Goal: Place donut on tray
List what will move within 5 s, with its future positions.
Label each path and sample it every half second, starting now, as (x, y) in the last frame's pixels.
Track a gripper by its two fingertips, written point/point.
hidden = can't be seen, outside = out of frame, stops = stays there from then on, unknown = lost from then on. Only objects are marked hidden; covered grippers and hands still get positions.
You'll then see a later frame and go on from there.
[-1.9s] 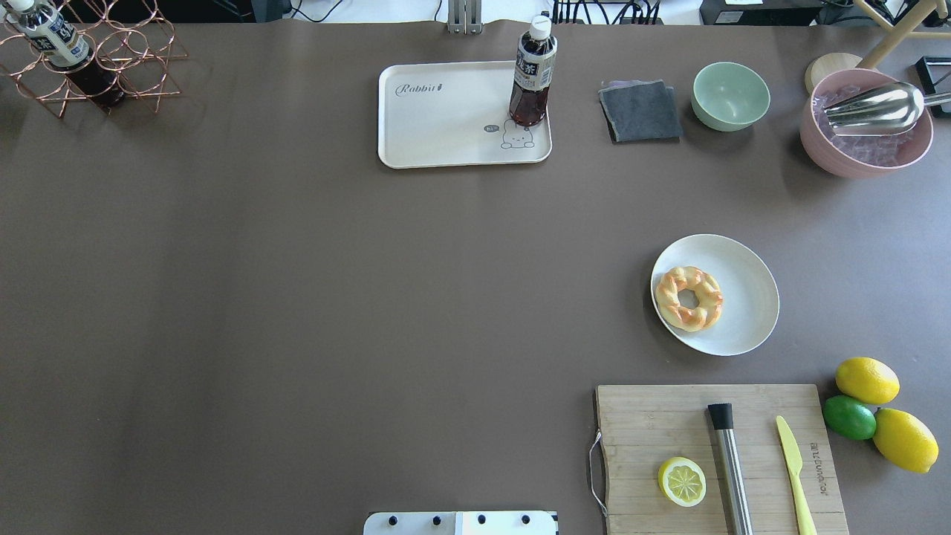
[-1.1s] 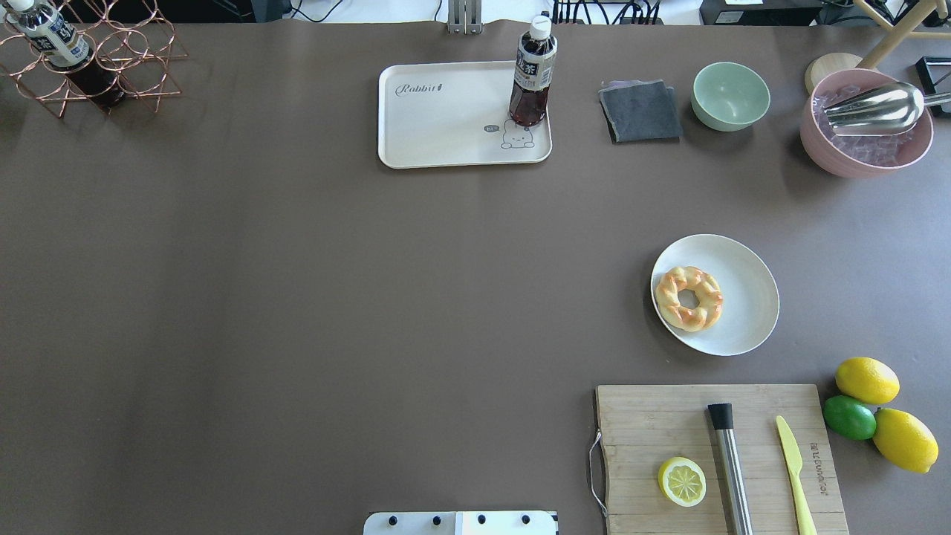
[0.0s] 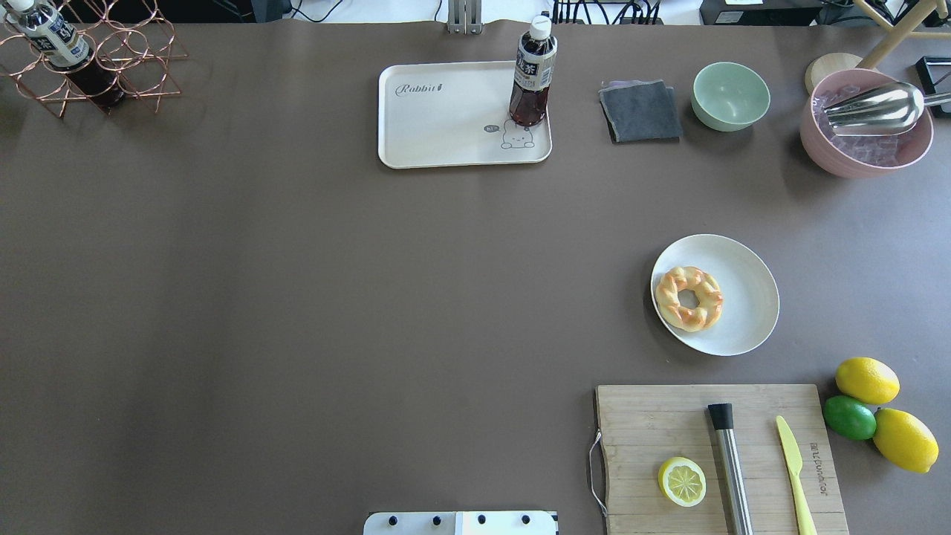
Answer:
golden twisted donut: (689, 299) (689, 299) (689, 299) (689, 299) (689, 299) (689, 299) (689, 299) (689, 301) (647, 285) (552, 249) (438, 227)
round white plate: (715, 294) (715, 294) (715, 294) (715, 294) (715, 294) (715, 294) (715, 294) (712, 296) (669, 278) (573, 243) (458, 223)
robot's left gripper: outside outside outside outside outside outside outside outside outside outside (51, 124)/(97, 108)
robot's right gripper: outside outside (950, 194)/outside (814, 210)/(867, 201) (744, 253)/(793, 251) (756, 284)/(800, 286) (749, 291)/(787, 292) (761, 295)/(773, 295) (738, 279)/(739, 279) (634, 248)/(636, 248) (522, 231)/(523, 232)

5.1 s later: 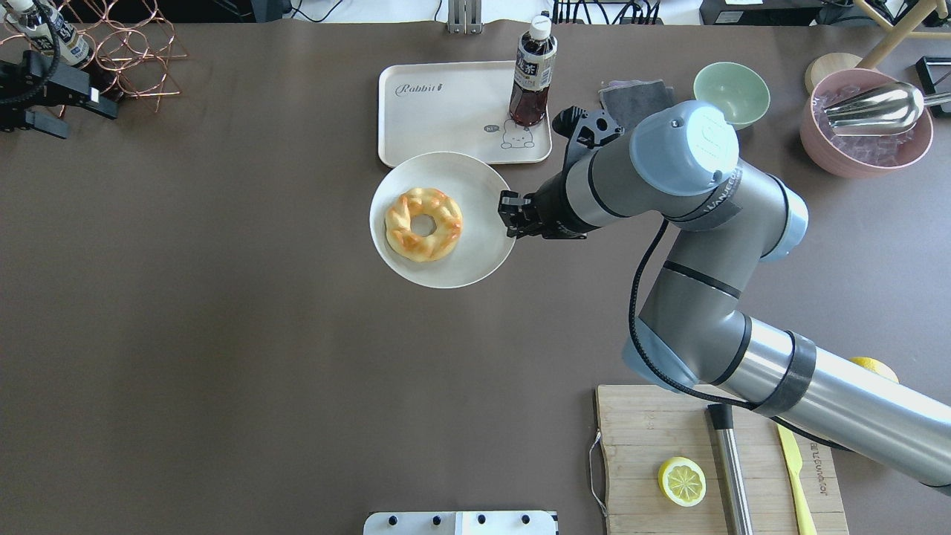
golden twisted donut: (423, 224) (378, 212) (345, 210) (314, 208) (296, 204) (292, 201) (290, 201) (290, 199) (290, 197) (287, 195) (284, 193)
round white plate: (443, 220) (397, 207) (364, 206) (333, 205) (312, 201) (306, 198) stops
robot's left gripper: (66, 129)/(112, 113) (165, 164)/(210, 145) (204, 178)/(245, 163) (212, 183)/(250, 171) (219, 188)/(250, 178) (231, 197)/(247, 193) (235, 198)/(240, 197) (243, 203)/(244, 203) (229, 207)/(246, 202) (212, 210)/(239, 202) (217, 210)/(240, 203)
robot's right gripper: (510, 230)/(512, 231) (467, 222)/(469, 222) (438, 225)/(440, 225) (401, 220)/(403, 221) (382, 217)/(384, 218) (377, 216)/(379, 217) stops

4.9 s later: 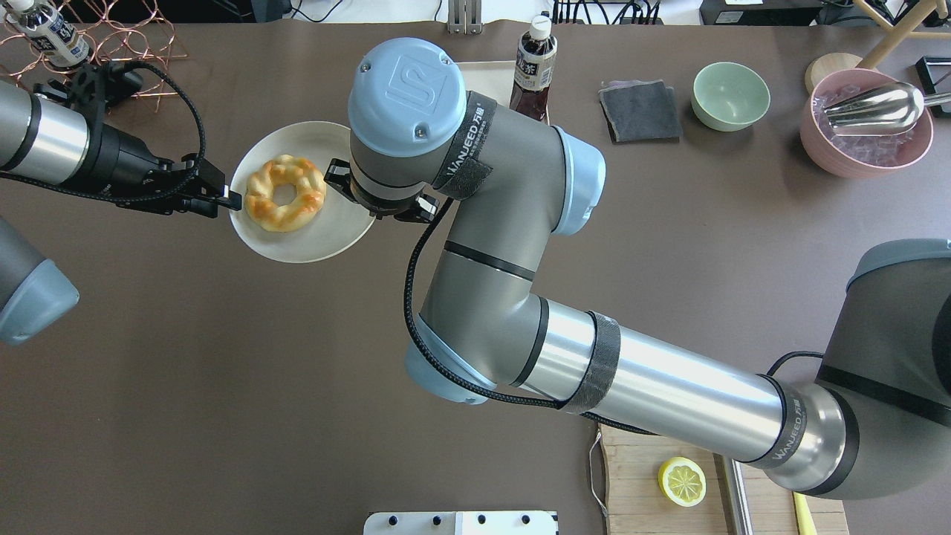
golden twisted donut: (284, 193) (284, 193) (284, 193) (288, 193) (289, 190) (287, 197) (288, 184) (322, 138) (348, 98) (372, 87) (395, 99)
round white plate: (303, 192) (303, 192) (303, 192) (306, 196) (309, 190) (307, 187) (308, 172) (341, 126) (366, 86) (388, 76) (409, 88)
robot's left gripper: (216, 210)/(239, 203) (221, 209)/(240, 203) (233, 205)/(234, 204) (238, 201)/(239, 201) (237, 201)/(238, 201) (234, 202)/(235, 202) (237, 187)/(238, 187) (277, 141)/(279, 140) (301, 99)/(302, 99) (326, 84)/(328, 84) (363, 107)/(364, 106)
robot's right gripper: (375, 210)/(377, 211) (374, 210)/(377, 211) (374, 210)/(376, 211) (371, 210)/(373, 210) (357, 198)/(393, 212) (345, 181)/(412, 208) (371, 173)/(441, 199) (468, 152)/(538, 168) (623, 142)/(688, 145) (777, 136)/(839, 125) (858, 156)/(917, 137)

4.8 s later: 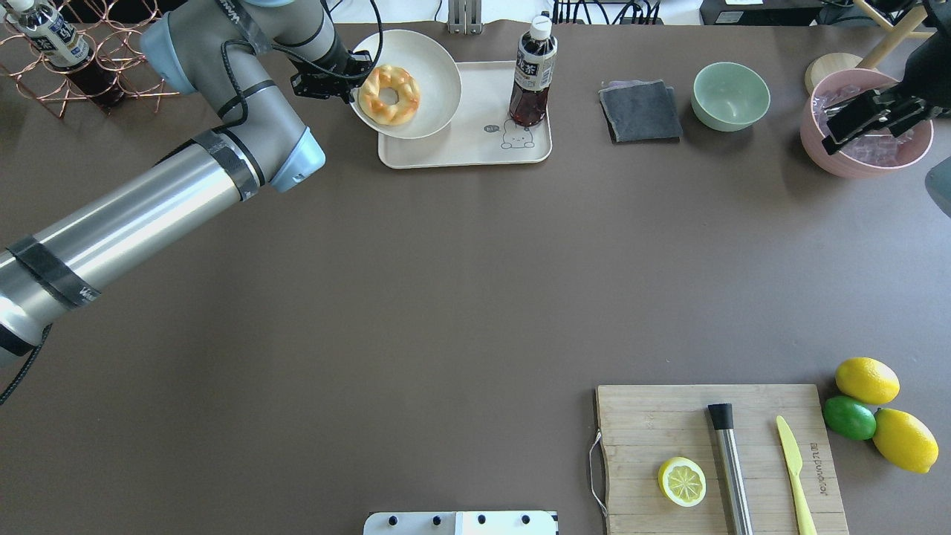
golden twisted donut: (389, 95) (404, 105) (419, 114) (432, 123) stops
round white plate: (404, 85) (417, 93) (430, 101) (441, 108) stops
robot's left gripper: (347, 97)/(348, 97) (385, 116)/(386, 115) (392, 113)/(403, 109) (302, 105)/(352, 91) (121, 96)/(181, 94) outside outside outside outside outside outside
robot's right gripper: (827, 149)/(888, 132) (890, 164)/(949, 143) outside outside outside outside stops

